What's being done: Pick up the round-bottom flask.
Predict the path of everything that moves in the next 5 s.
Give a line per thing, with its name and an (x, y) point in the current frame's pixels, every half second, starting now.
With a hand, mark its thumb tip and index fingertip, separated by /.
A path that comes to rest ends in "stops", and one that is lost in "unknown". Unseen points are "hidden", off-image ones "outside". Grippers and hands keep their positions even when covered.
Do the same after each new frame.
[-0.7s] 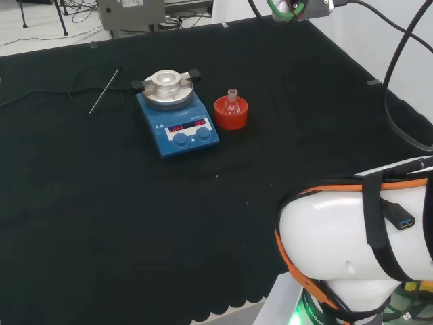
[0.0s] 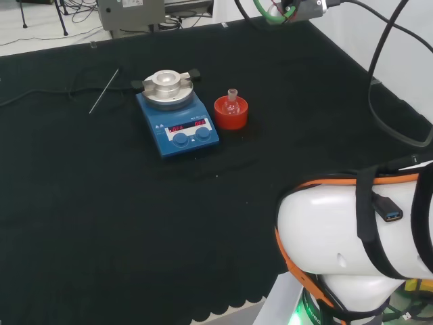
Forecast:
white robot hand: outside outside outside (252, 38)/(263, 17) (248, 55)/(257, 35) (242, 74)/(250, 55) (236, 101)/(246, 83) (230, 102)/(243, 83) (226, 102)/(238, 81) stops

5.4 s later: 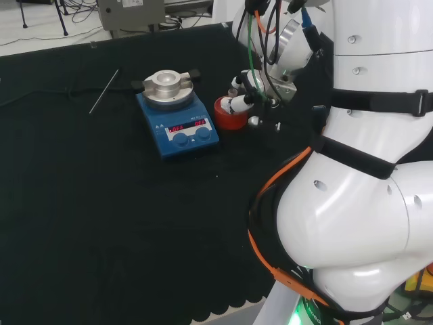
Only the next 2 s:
white robot hand: (224, 104)/(234, 85) (225, 103)/(231, 92) (225, 102)/(230, 92) (225, 101)/(230, 91) (227, 95)/(233, 85)

